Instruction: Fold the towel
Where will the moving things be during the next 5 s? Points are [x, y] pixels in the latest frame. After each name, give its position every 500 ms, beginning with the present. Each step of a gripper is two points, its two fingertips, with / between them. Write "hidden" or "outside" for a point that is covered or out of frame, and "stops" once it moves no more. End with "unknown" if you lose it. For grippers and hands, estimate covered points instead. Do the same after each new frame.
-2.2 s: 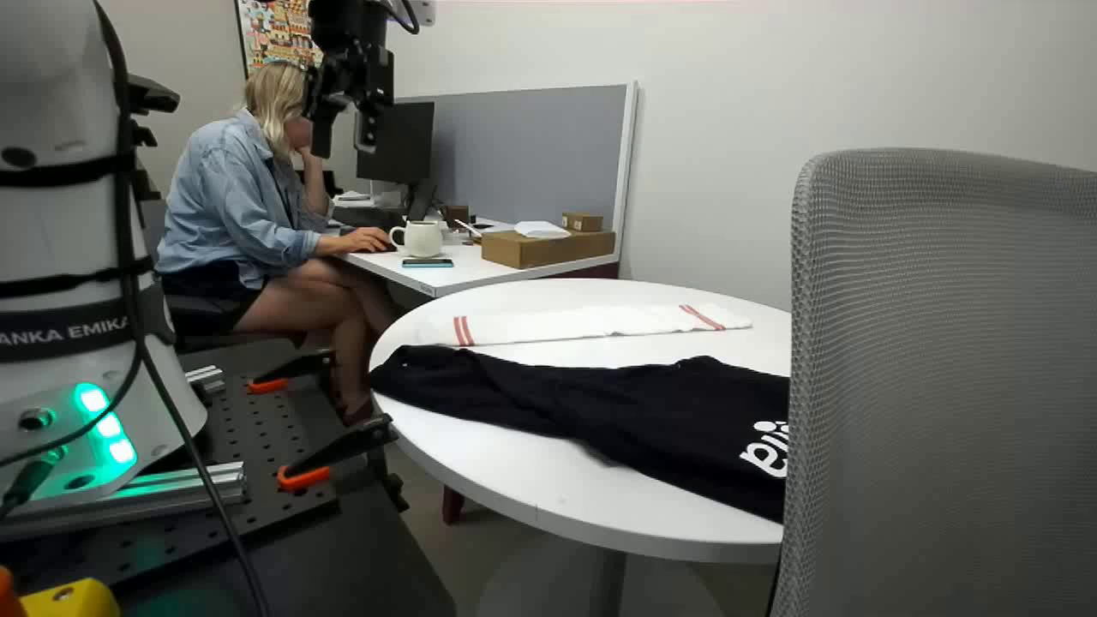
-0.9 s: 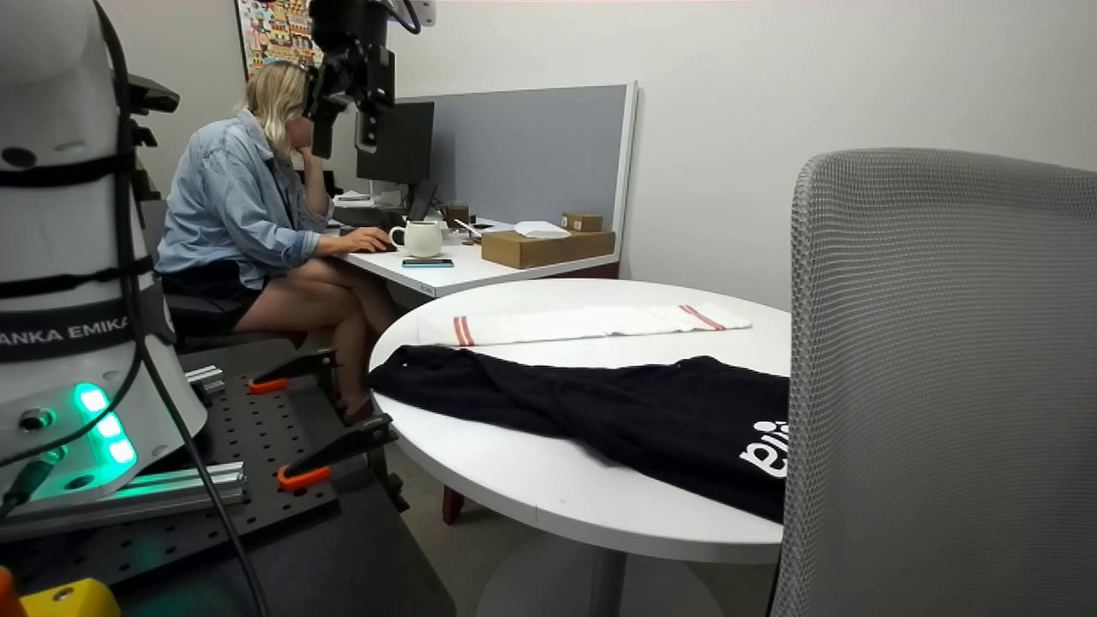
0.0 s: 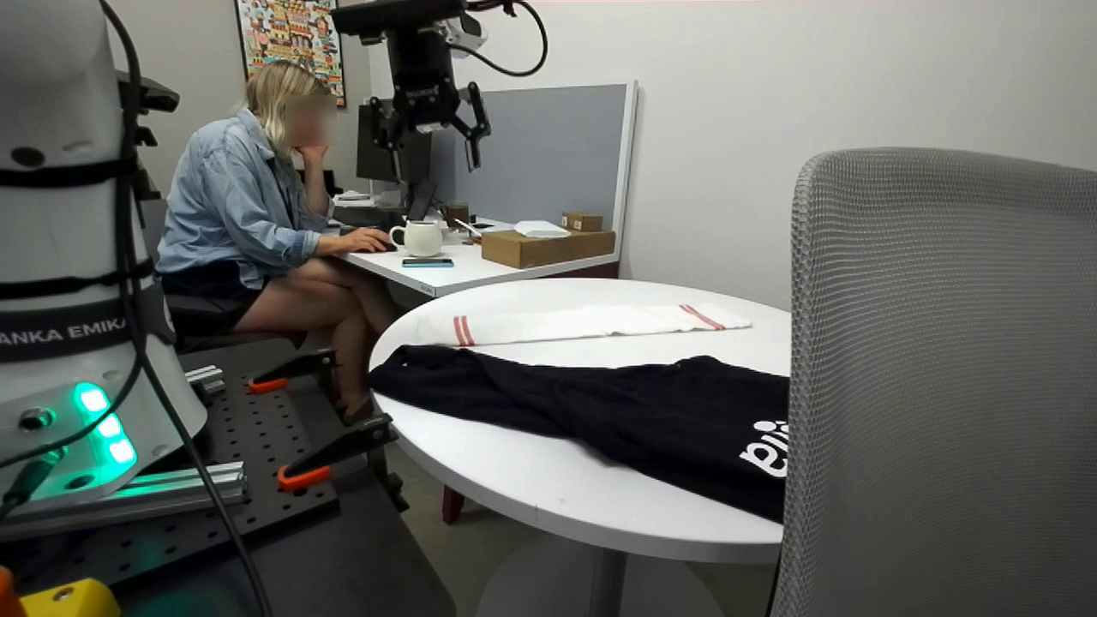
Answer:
white towel with red stripes: [581, 322] [581, 322] [581, 322] [581, 322] [581, 322] [581, 322] [581, 322] [581, 321] [581, 319] [574, 315] [545, 303]
gripper: [472, 174]/[409, 184] [476, 218]/[417, 231] [471, 247]/[417, 261] [476, 273]/[425, 284] [464, 303]/[413, 311] [452, 318]/[402, 329] [455, 321]/[410, 333] [449, 331]/[425, 337] [439, 310]/[436, 310] [450, 273]/[447, 274] [411, 238]/[409, 239]

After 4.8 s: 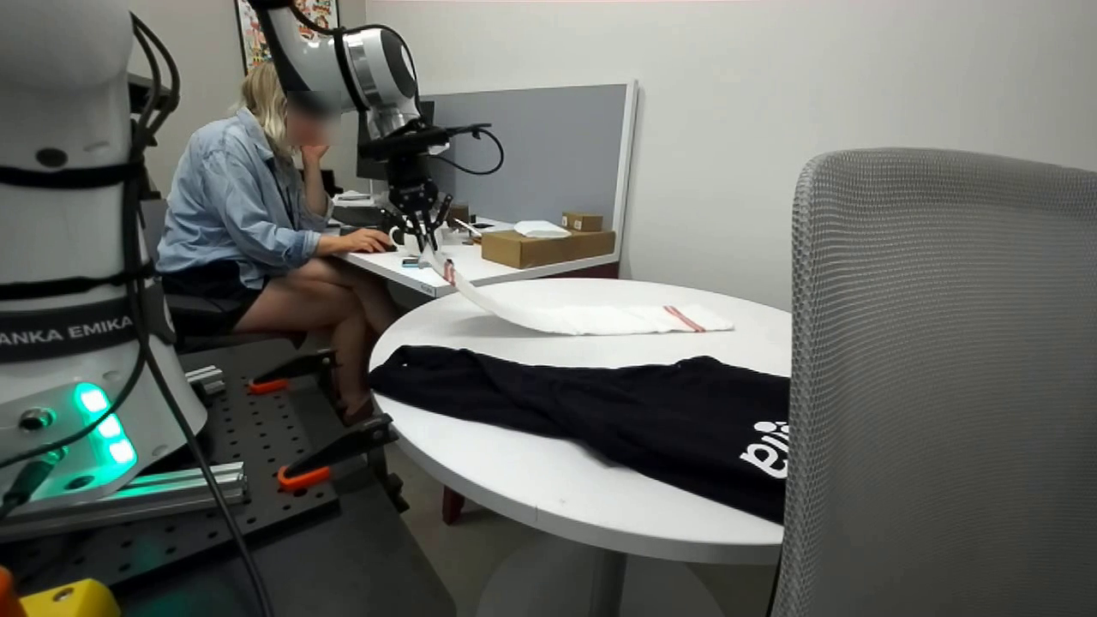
white towel with red stripes: [566, 312] [513, 290] [483, 250] [514, 229] [537, 225] [561, 230] [572, 232] [576, 234] [579, 236] stops
gripper: [433, 255]/[430, 255] [399, 193]/[396, 194] [443, 75]/[441, 76] [511, 46]/[509, 48] [556, 42]/[553, 43] [585, 54]/[582, 56] [595, 93]/[592, 95] [583, 84]/[581, 85] [598, 111]/[595, 112] [599, 129]/[598, 130] [597, 136]/[595, 137]

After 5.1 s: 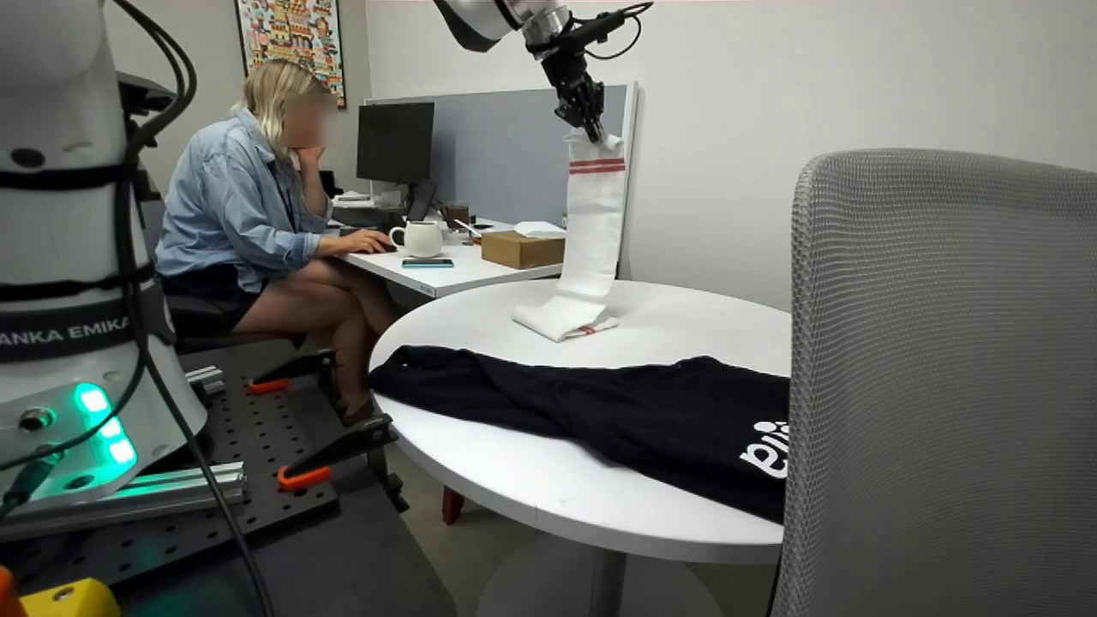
white towel with red stripes: [586, 243] [594, 268] [581, 276] [572, 254] [557, 237] [549, 248] [543, 265] [540, 286] [535, 294] [536, 285] [537, 282]
gripper: [602, 140]/[600, 141] [619, 167]/[618, 168] [583, 211]/[582, 211] [568, 178]/[567, 178] [551, 144]/[549, 144] [540, 172]/[538, 173] [536, 196]/[534, 197] [534, 228]/[531, 228] [508, 231]/[505, 231] [503, 202]/[501, 202] [509, 192]/[506, 192]

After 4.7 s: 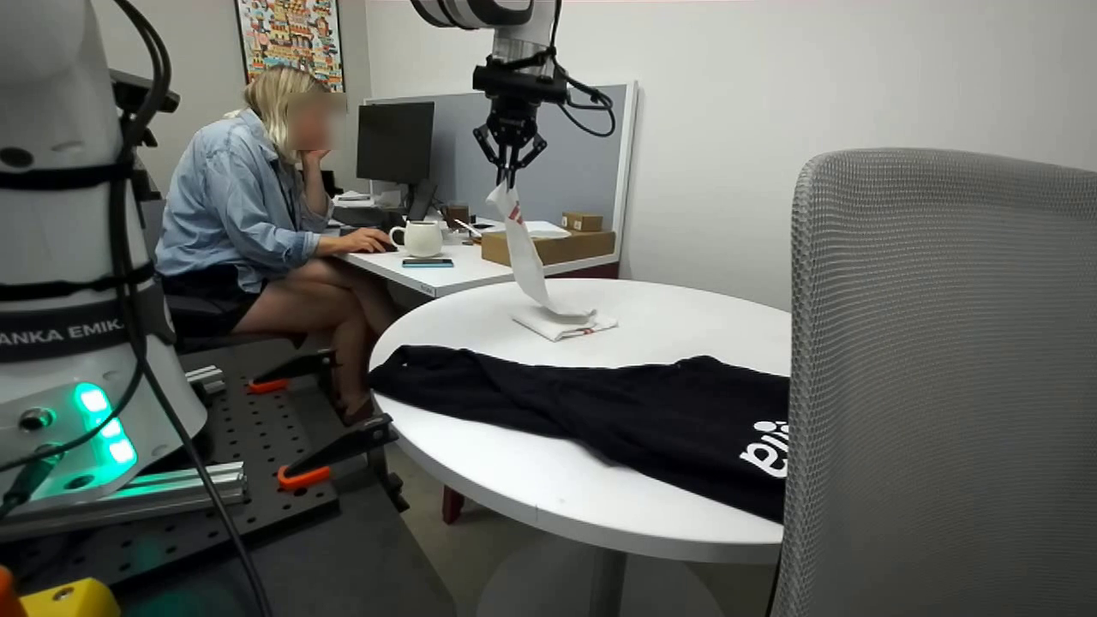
white towel with red stripes: [537, 279] [537, 285] [538, 293] [544, 285] [550, 280] [547, 287] [548, 294] [553, 302] [559, 311] [564, 317] [559, 297]
gripper: [506, 191]/[503, 191] [512, 200]/[510, 200] [523, 210]/[521, 209] [538, 196]/[535, 196] [552, 192]/[549, 192] [550, 209]/[547, 208] [553, 220]/[550, 220] [587, 232]/[585, 232] [588, 293]/[586, 293] [560, 293]/[558, 293] [545, 242]/[543, 242]

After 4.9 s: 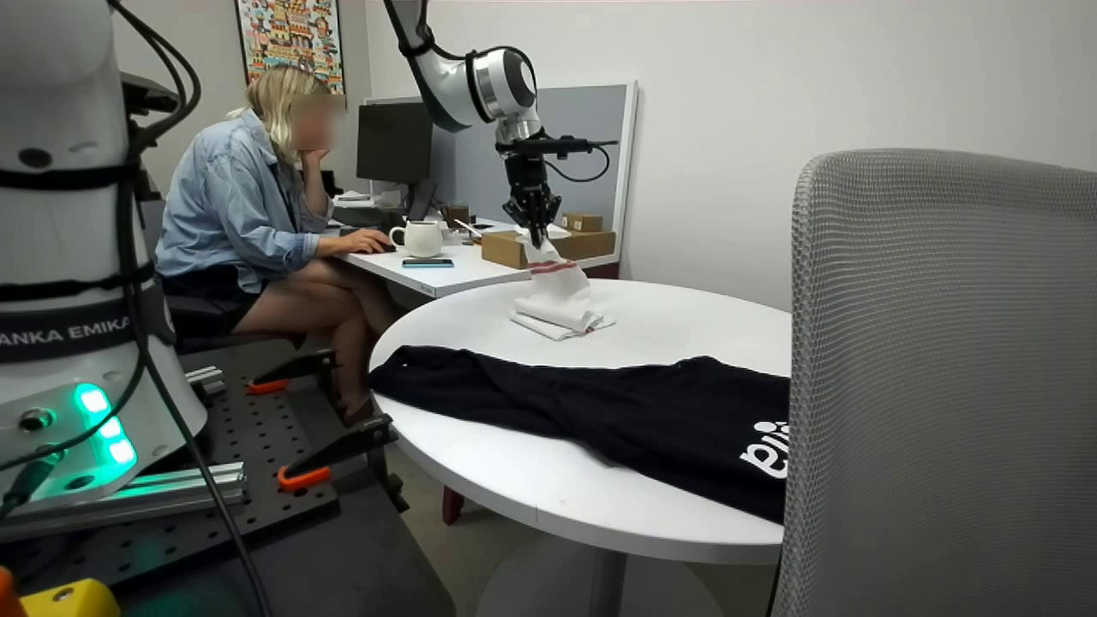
gripper: [544, 248]/[542, 248] [561, 229]/[559, 229] [575, 239]/[573, 240] [581, 262]/[579, 263] [576, 278]/[574, 278] [563, 293]/[561, 293] [557, 309]/[555, 310] [551, 305]/[549, 305] [558, 301]/[543, 304] [565, 278]/[528, 284] [566, 215]/[517, 221]

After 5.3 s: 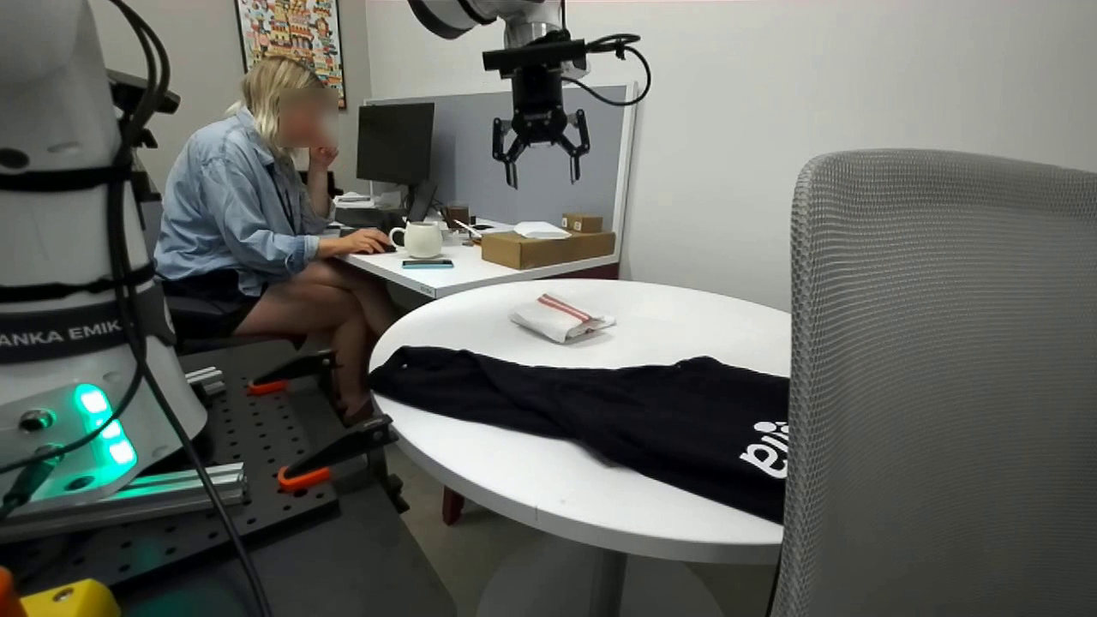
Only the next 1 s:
gripper: [572, 184]/[518, 189] [583, 126]/[525, 133] [575, 121]/[517, 129]

